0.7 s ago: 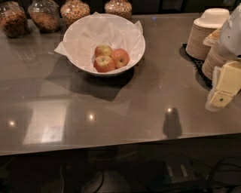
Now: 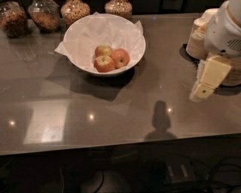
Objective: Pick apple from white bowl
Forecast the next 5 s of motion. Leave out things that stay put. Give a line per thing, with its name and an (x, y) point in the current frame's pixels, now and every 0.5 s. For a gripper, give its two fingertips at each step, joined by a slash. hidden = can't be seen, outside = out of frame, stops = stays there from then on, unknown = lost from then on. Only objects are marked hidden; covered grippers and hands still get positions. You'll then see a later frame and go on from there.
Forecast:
robot gripper with cream fingers: (195, 99)/(196, 33) (169, 84)/(172, 24) (150, 72)/(156, 16) (139, 63)/(144, 12) (131, 55)/(135, 18) (125, 50)/(126, 25) (121, 54)/(123, 27) (119, 61)/(120, 34) (117, 66)/(118, 40) (119, 67)/(118, 42) (119, 67)/(118, 45)

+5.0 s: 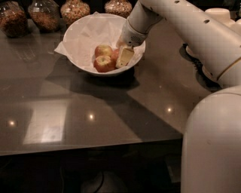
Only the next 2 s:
red apple: (120, 58) (120, 58) (120, 58) (121, 54) (121, 50)
robot gripper with cream fingers: (119, 67)/(118, 45) (119, 68)/(118, 46) (119, 68)/(118, 48) (121, 62)/(118, 42) (123, 57)/(119, 37)

